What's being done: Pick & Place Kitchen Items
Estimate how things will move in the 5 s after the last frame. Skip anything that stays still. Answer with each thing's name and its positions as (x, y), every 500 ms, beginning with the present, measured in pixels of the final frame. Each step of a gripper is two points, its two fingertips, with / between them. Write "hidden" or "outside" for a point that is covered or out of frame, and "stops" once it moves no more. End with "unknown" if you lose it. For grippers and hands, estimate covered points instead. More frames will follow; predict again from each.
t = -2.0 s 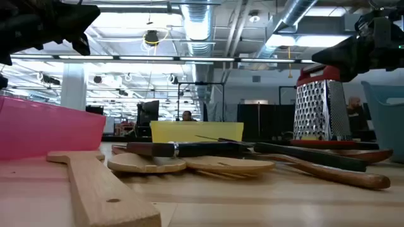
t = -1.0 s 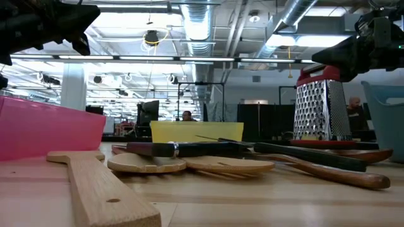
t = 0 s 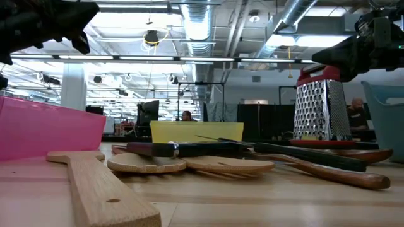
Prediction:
dark wooden spoon: (330, 154) (330, 154) (330, 154) (330, 154) (330, 154) (330, 154) (330, 154) (331, 154) (330, 152) (318, 141) (281, 101)
robot's left gripper: (98, 7)/(98, 7) (98, 7)/(98, 6) (100, 8)/(99, 8) (107, 20)/(105, 17) (112, 30)/(102, 15) stops
robot's right gripper: (310, 60)/(310, 60) (311, 58)/(311, 60) (310, 54)/(310, 57) outside/(311, 17) (270, 27)/(280, 35) (269, 85)/(280, 86) (278, 133)/(286, 127) (288, 156)/(295, 149) (288, 159)/(294, 155) (289, 154)/(291, 153) (248, 95)/(251, 95)

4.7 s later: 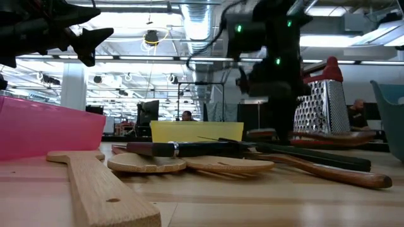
dark wooden spoon: (314, 136) (259, 77) (204, 18) (200, 16) (209, 27) (218, 39) (211, 67) (203, 96) (198, 119) hidden hidden
robot's right gripper: (283, 136)/(284, 135) (224, 58)/(226, 59) outside outside outside (211, 28)/(214, 28) (187, 66)/(190, 65) (189, 107)/(191, 105) (190, 117)/(192, 115) (193, 122)/(195, 120) (193, 123)/(196, 121)

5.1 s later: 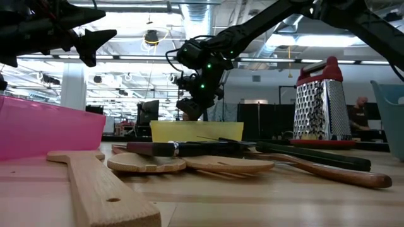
black-handled knife: (292, 153) (292, 153) (292, 153) (292, 153) (292, 153) (295, 152) (290, 150) (284, 148) (284, 149) (286, 146) (290, 138)
flat light wooden spatula: (100, 187) (100, 187) (100, 187) (100, 187) (100, 187) (100, 187) (94, 188) (88, 189) stops
robot's right gripper: (193, 123)/(197, 121) (191, 107)/(197, 104) (208, 54)/(217, 57) (235, 75)/(243, 78) (240, 130)/(247, 128) (250, 160)/(257, 154) (251, 166)/(255, 163) (244, 140)/(247, 140) (268, 128)/(268, 128) (315, 163)/(301, 156) (306, 168)/(302, 166)

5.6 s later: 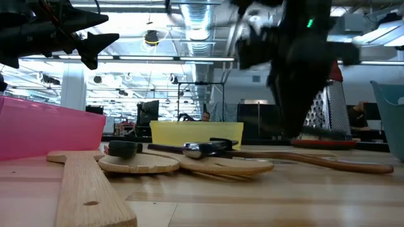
black-handled knife: (295, 129) hidden hidden hidden hidden hidden (348, 4) (361, 16) (382, 35) (396, 58) (399, 76)
robot's right gripper: (286, 131)/(284, 130) outside/(234, 3) outside outside outside outside outside outside outside outside outside

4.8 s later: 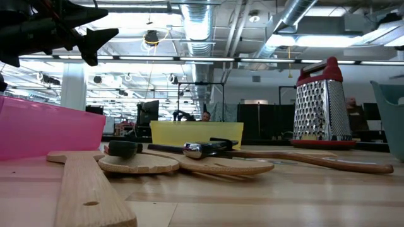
robot's left gripper: (118, 30)/(109, 14) (118, 30)/(109, 14) (118, 30)/(109, 14) (118, 30)/(109, 14) (118, 31)/(110, 15) (118, 31)/(110, 15) (118, 30)/(109, 13) (123, 27)/(110, 4) (140, 9)/outside (163, 45)/(157, 26) (168, 78)/(159, 68)

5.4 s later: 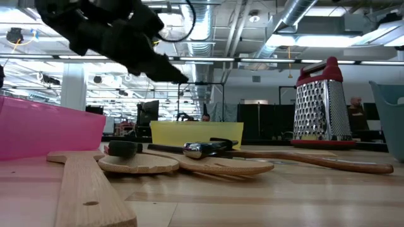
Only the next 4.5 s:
robot's left gripper: (187, 80)/(178, 74) (186, 110)/(178, 109) (198, 101)/(192, 100) (204, 121)/(197, 121) (193, 117)/(186, 119) (183, 87)/(176, 84) (185, 112)/(177, 110) (188, 137)/(177, 139) (193, 149)/(183, 152) (191, 152)/(184, 154)

